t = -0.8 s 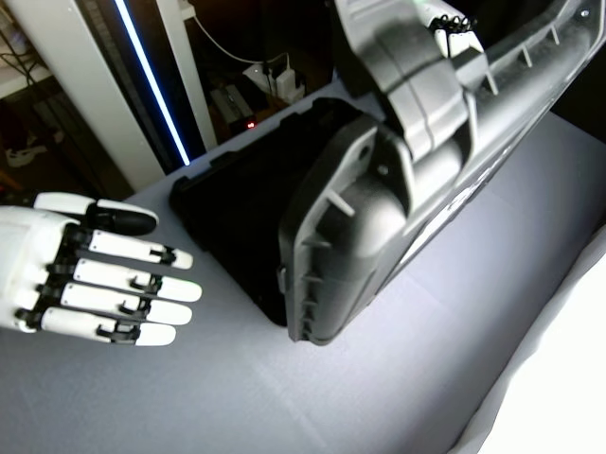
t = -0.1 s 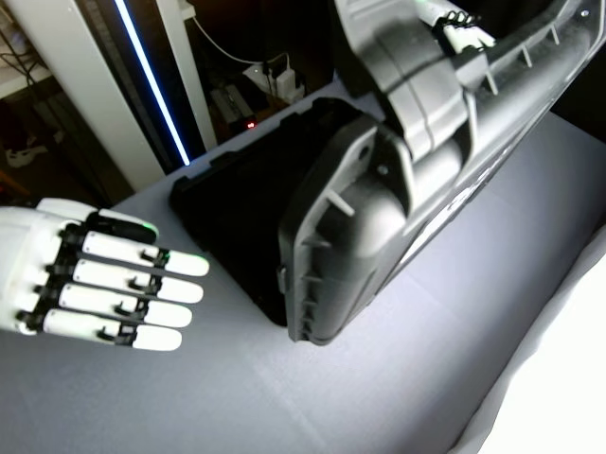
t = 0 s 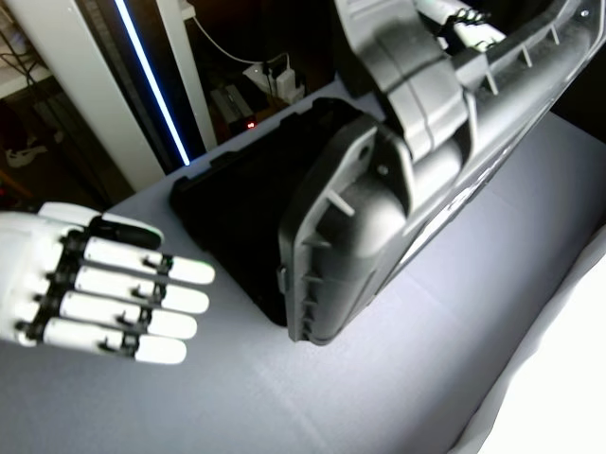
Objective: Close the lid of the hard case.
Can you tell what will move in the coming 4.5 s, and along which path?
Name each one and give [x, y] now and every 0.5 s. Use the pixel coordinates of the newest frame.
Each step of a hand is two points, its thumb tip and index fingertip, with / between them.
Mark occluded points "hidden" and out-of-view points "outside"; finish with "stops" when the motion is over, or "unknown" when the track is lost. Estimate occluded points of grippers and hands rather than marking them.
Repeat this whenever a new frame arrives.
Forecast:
black hard case lid: [428, 168] [428, 168] [428, 168] [410, 156] [367, 150] [326, 157] [305, 164] [304, 172] [307, 181] [311, 192]
left robot hand: [161, 239]/[213, 274] [203, 269]/[258, 358] [255, 268]/[330, 346] [266, 246]/[350, 322] [234, 214]/[321, 285] [210, 199]/[296, 256] [196, 199]/[278, 247] [183, 208]/[253, 258] [175, 207]/[239, 256] [172, 200]/[233, 247]
right robot hand: [429, 59]/[489, 73] [449, 65]/[511, 99] [468, 94]/[542, 129] [469, 98]/[543, 130] [453, 85]/[518, 110] [430, 67]/[491, 104] [410, 58]/[470, 104] [394, 65]/[455, 98] [391, 70]/[455, 86] [395, 72]/[465, 71]

